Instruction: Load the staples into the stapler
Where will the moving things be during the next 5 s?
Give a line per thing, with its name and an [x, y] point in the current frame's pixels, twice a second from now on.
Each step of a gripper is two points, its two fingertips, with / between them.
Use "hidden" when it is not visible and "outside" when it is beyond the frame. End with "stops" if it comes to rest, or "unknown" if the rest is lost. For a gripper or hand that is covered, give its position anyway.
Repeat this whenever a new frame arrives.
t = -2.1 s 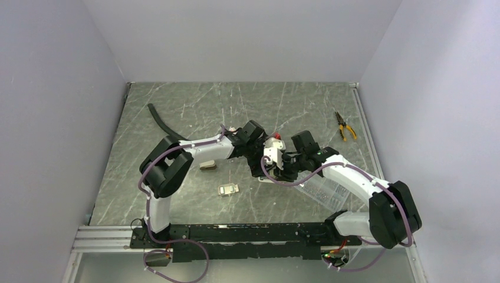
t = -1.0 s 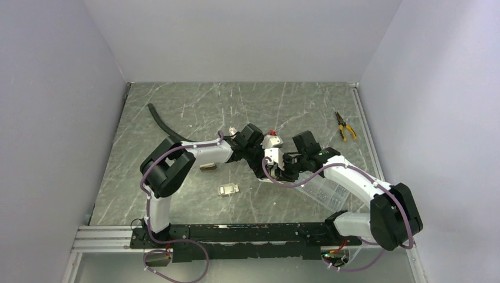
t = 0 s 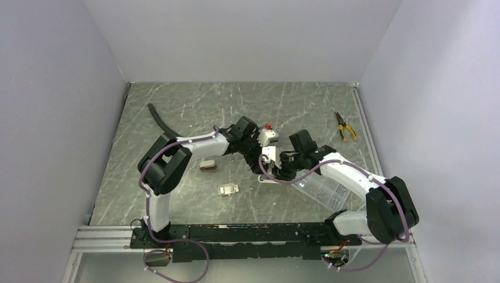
robot's left gripper: [261, 159]/[268, 173] [252, 148]/[260, 163] [251, 155]/[258, 169] [256, 159]/[263, 173] [260, 163]/[266, 177] stops

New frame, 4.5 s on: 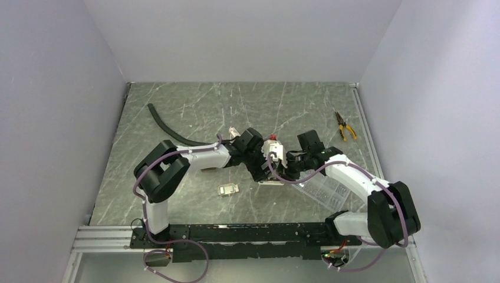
robot's left gripper: [259, 162]/[267, 178] [258, 164]/[269, 179] [259, 164]/[269, 178] [258, 164]/[267, 177] [254, 163]/[262, 175] [244, 158]/[253, 168] [244, 161]/[253, 170] [250, 164]/[259, 168] [255, 171]/[266, 173] stops

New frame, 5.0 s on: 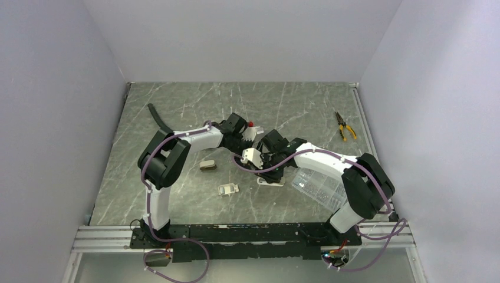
robot's left gripper: [251, 171]/[264, 174] [251, 173]/[263, 176] [251, 175]/[263, 178] [253, 175]/[263, 179] [255, 172]/[264, 177] [258, 161]/[267, 173] [257, 154]/[265, 166] [245, 139]/[254, 149] [239, 142]/[248, 153] [237, 138]/[246, 147] [241, 142]/[250, 147]

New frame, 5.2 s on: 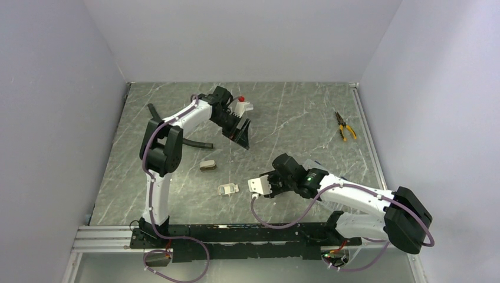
robot's left gripper: [240, 143]/[249, 148] [240, 144]/[248, 151] [251, 158]/[257, 167] [251, 171]/[258, 179] [251, 168]/[260, 178] stops

